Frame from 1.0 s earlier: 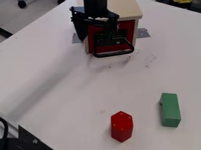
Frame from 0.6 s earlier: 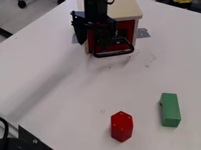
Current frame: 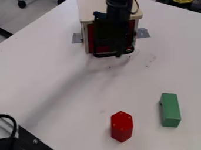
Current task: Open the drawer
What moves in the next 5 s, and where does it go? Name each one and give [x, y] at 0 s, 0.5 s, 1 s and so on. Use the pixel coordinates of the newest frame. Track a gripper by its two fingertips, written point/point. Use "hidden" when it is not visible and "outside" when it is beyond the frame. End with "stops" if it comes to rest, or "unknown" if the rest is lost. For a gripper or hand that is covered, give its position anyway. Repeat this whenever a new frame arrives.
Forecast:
red drawer with black handle: [111, 36] [111, 36] [111, 36] [111, 36] [111, 36] [111, 36] [111, 36] [111, 37] [112, 40] [113, 45] [113, 50]
black robot gripper: [101, 44]/[118, 57] [111, 49]/[124, 68] [110, 48]/[120, 65] [106, 43]/[116, 58] [101, 46]/[110, 60] [99, 52]/[107, 67] [101, 57]/[107, 70] [103, 60]/[106, 66] [106, 65]/[108, 71] [106, 74]/[108, 79] [105, 82]/[107, 88]

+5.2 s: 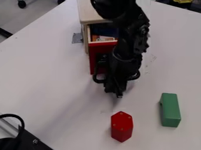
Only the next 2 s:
red drawer with black handle: [113, 52] [113, 55] [113, 56] stops
black robot gripper: [105, 85]/[107, 91] [103, 84]/[106, 95] [101, 78]/[104, 93] [97, 65]/[103, 83] [94, 53]/[102, 72]

